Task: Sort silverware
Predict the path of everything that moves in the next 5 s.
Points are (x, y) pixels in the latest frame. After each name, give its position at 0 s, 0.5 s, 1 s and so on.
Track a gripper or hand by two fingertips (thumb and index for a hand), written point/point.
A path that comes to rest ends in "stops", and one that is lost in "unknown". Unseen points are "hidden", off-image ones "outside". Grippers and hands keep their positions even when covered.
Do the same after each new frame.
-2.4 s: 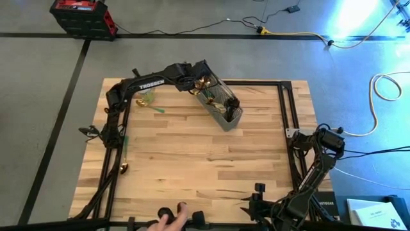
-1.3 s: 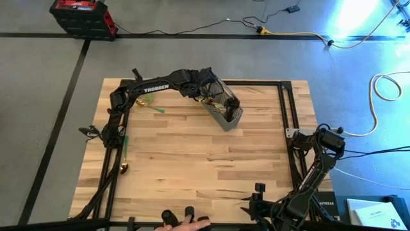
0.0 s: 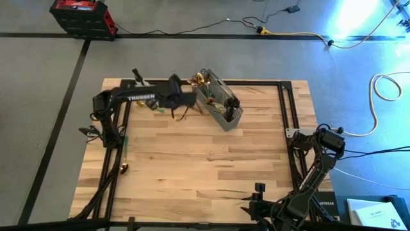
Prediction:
robot's left gripper: (161, 85)/(159, 87) (154, 105)/(154, 105) (159, 124)/(159, 124) (150, 131)/(151, 131) (143, 111)/(146, 113) (136, 106)/(141, 107) (140, 106)/(145, 106) (144, 110)/(148, 112) (148, 107)/(150, 111) (146, 105)/(144, 109) (147, 105)/(145, 110)
robot's right gripper: (241, 207)/(242, 200) (242, 206)/(242, 200) (238, 187)/(238, 181) (231, 175)/(231, 169) (225, 171)/(224, 165) (228, 173)/(227, 168) stops

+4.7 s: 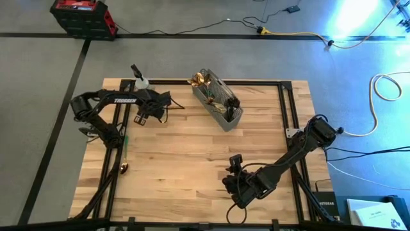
gold spoon with green handle: hidden hidden hidden (157, 108) (176, 107) (195, 106) (192, 130) (191, 138) hidden hidden (195, 69)
robot's left gripper: (146, 106)/(144, 110) (146, 105)/(144, 109) (147, 110)/(147, 110) (149, 115)/(149, 115) (166, 123)/(166, 123) (199, 110)/(199, 110) (201, 135)/(201, 135) (192, 151)/(192, 151) (206, 96)/(206, 96) (182, 63)/(182, 63) (189, 63)/(189, 63)
robot's right gripper: (227, 176)/(226, 170) (227, 176)/(226, 170) (227, 176)/(226, 170) (230, 176)/(229, 170) (246, 175)/(246, 169) (248, 176)/(249, 170) (251, 181)/(252, 175) (252, 183)/(253, 177) (251, 182)/(252, 176) stops

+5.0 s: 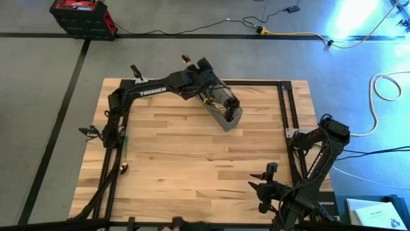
gold spoon with green handle: (195, 69) (190, 62) (196, 65) (209, 76) (220, 97) (220, 118) (201, 126) (190, 125) stops
robot's left gripper: (189, 63)/(189, 63) (180, 53)/(180, 53) (185, 62)/(185, 62) (208, 78)/(208, 78) (222, 102)/(222, 102) (233, 127)/(233, 127) (200, 128)/(200, 128) stops
robot's right gripper: (249, 182)/(250, 176) (247, 180)/(248, 174) (234, 124)/(234, 123) (244, 117)/(244, 117) (232, 158)/(232, 158) (232, 166)/(232, 166) (224, 149)/(225, 148) (215, 137)/(216, 136) (214, 138)/(219, 132) (213, 138)/(218, 133) (211, 131)/(217, 127)

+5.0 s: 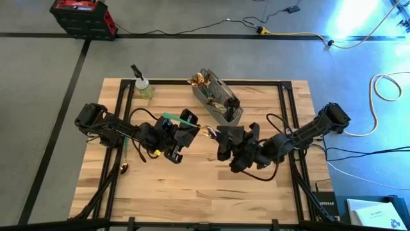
gold spoon with green handle: (191, 125) (191, 126) (192, 126) (194, 124) (194, 100) hidden hidden (207, 80) (205, 84) (204, 86) hidden
hand on the right: outside outside outside outside outside outside (234, 230)/(233, 216) (231, 229)/(230, 214) (224, 226)/(223, 207) (219, 225)/(217, 207) outside
robot's left gripper: (198, 127)/(198, 127) (198, 127)/(198, 127) (199, 128)/(199, 128) (199, 130)/(196, 137) (207, 138)/(203, 152) (203, 146)/(201, 158) (198, 149)/(197, 159) (195, 148)/(194, 158) (194, 149)/(192, 159) (193, 149)/(192, 159) (187, 152)/(185, 163)
robot's right gripper: (211, 131)/(217, 127) (211, 133)/(213, 131) (214, 131)/(214, 131) (219, 125)/(219, 125) (221, 105)/(221, 105) (215, 34)/(215, 34) (209, 41)/(209, 41) (211, 56)/(211, 56) (207, 61)/(207, 61) (206, 67)/(205, 64) (198, 66)/(197, 54)

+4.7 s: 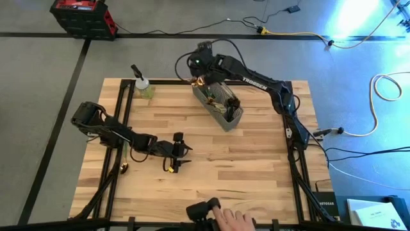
gold spoon with green handle: (125, 156) (125, 156) hidden hidden hidden hidden hidden hidden (136, 184) (135, 188) (133, 192)
robot's left gripper: (193, 151)/(191, 161) (177, 160)/(175, 170) (164, 153)/(162, 162) (146, 152)/(142, 162) (126, 151)/(122, 160) (123, 163)/(123, 163) (125, 171)/(125, 171) (137, 190)/(137, 190) (160, 191)/(160, 191) (139, 189)/(139, 189) (130, 192)/(130, 192)
robot's right gripper: (205, 63)/(203, 55) (189, 80)/(186, 68) (168, 165)/(162, 155) (159, 187)/(154, 178) (160, 191)/(159, 180) (164, 195)/(163, 184) (168, 195)/(166, 184) (172, 194)/(169, 184) (177, 199)/(174, 190) (167, 212)/(161, 202) (157, 207)/(151, 202)

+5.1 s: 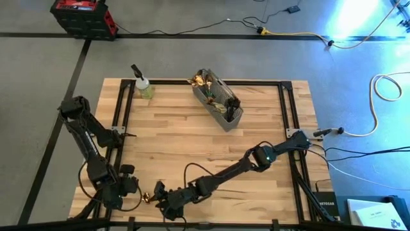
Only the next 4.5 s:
gold spoon with green handle: (133, 192) (134, 192) (134, 192) (135, 192) (136, 192) (142, 189) (155, 182) (168, 167) (183, 141) (191, 116)
robot's left gripper: (130, 192)/(130, 192) (135, 190)/(135, 190) (139, 187)/(137, 191) (141, 187)/(138, 192) (141, 189)/(140, 192) (148, 191)/(148, 191) (162, 185)/(162, 185) (174, 171)/(174, 171) (190, 143)/(190, 143) (197, 116)/(197, 116)
robot's right gripper: (156, 206)/(151, 201) (155, 205)/(151, 199) (155, 204)/(151, 198) (156, 202)/(152, 195) (157, 201)/(153, 195) (169, 193)/(167, 187) (197, 180)/(197, 180) (217, 167)/(217, 167) (237, 156)/(237, 156) (250, 149)/(250, 149)

